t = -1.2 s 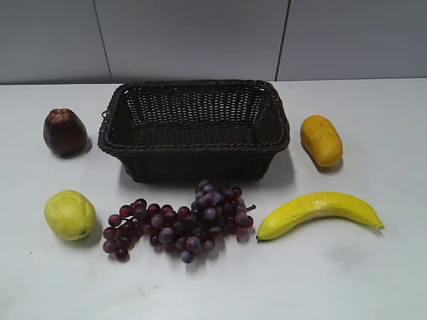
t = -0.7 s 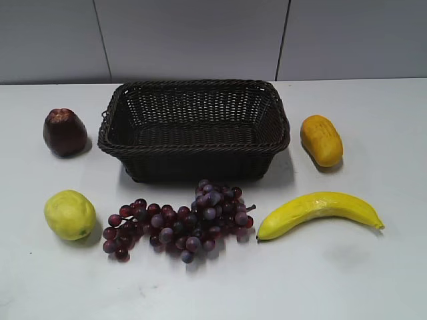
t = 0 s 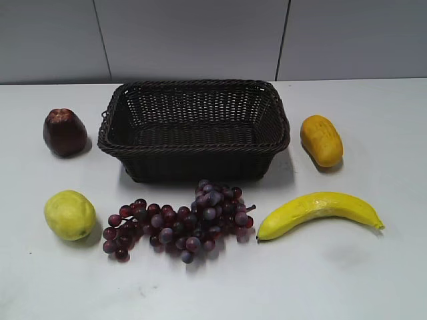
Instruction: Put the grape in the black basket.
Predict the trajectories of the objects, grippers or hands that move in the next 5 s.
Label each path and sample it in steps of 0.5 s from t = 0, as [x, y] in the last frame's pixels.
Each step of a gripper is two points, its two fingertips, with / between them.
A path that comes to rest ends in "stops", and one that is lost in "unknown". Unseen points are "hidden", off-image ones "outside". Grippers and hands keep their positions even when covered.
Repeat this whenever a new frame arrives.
bunch of purple grapes: [181, 222] [181, 222] [181, 222] [182, 222] [182, 222] [183, 222] [185, 201] [189, 163] [187, 56] [187, 45] [193, 101]
robot's left gripper: outside outside outside [97, 161]/[132, 188] [174, 180]/[200, 214] [197, 204]/[220, 238] [200, 220]/[211, 239] [196, 183]/[207, 201] outside [188, 18]/[203, 28] [198, 122]/[209, 131]

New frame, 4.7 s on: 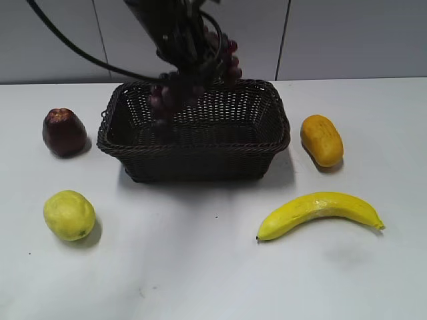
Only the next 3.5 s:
bunch of purple grapes: [195, 79] [192, 119] [191, 133] stops
robot's left gripper: [197, 76]/[210, 86] [198, 129]/[209, 138] [180, 92]/[207, 111] outside/[72, 8] outside outside outside outside

